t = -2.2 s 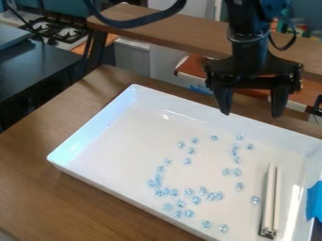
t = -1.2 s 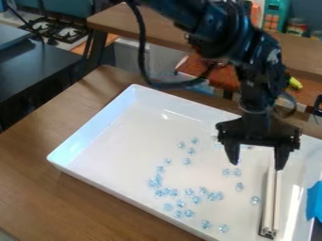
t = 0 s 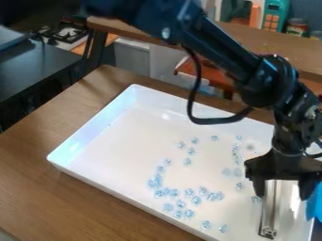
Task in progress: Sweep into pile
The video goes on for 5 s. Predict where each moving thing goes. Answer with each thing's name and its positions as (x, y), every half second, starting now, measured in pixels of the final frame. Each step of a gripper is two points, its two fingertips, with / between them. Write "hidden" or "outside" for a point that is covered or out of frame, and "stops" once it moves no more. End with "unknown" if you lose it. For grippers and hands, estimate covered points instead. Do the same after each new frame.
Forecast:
silver aluminum bar: (271, 201) (277, 201) (262, 198) (216, 189) (184, 175) (155, 159) (172, 148) (251, 150) (280, 165) (266, 158) (235, 152)
light blue beads: (198, 181) (198, 181) (196, 181) (190, 180) (175, 174) (158, 166) (148, 161) (148, 161) (148, 161) (149, 161) (146, 160)
black robot gripper: (260, 197)/(304, 200) (267, 198)/(297, 200) (252, 195)/(274, 196) (207, 184)/(227, 187) (176, 169)/(195, 174) (149, 153)/(167, 159) (165, 144)/(183, 149) (242, 149)/(262, 152) (271, 166)/(292, 169) (257, 159)/(277, 161) (227, 151)/(245, 153)

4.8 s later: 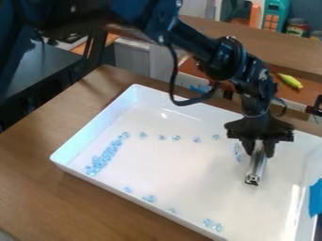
silver aluminum bar: (259, 155) (200, 147) (151, 139) (144, 125) (193, 121) (192, 128) (187, 128) (151, 126) (146, 130) (188, 145) (229, 159)
light blue beads: (150, 161) (140, 160) (132, 159) (130, 158) (130, 158) (130, 158) (130, 158) (127, 158) stops
black robot gripper: (250, 155)/(269, 157) (192, 145)/(209, 146) (144, 137)/(161, 138) (138, 124)/(154, 124) (186, 120)/(203, 119) (185, 127)/(201, 126) (179, 128)/(195, 127) (144, 124)/(160, 124) (139, 128)/(156, 128) (180, 142)/(199, 143) (221, 156)/(241, 157)

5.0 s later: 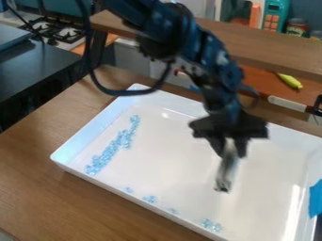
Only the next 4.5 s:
silver aluminum bar: (229, 159) (250, 199) (238, 211) (198, 192) (162, 176) (130, 164) (110, 148) (182, 157) (243, 174) (271, 196)
light blue beads: (125, 158) (125, 158) (124, 158) (121, 157) (116, 154) (110, 153) stops
black robot gripper: (221, 156)/(241, 157) (241, 193)/(263, 197) (229, 204)/(250, 209) (188, 186)/(207, 192) (153, 170)/(172, 177) (122, 157)/(140, 165) (106, 142)/(123, 149) (175, 151)/(193, 158) (234, 167)/(256, 174) (259, 181)/(286, 190)

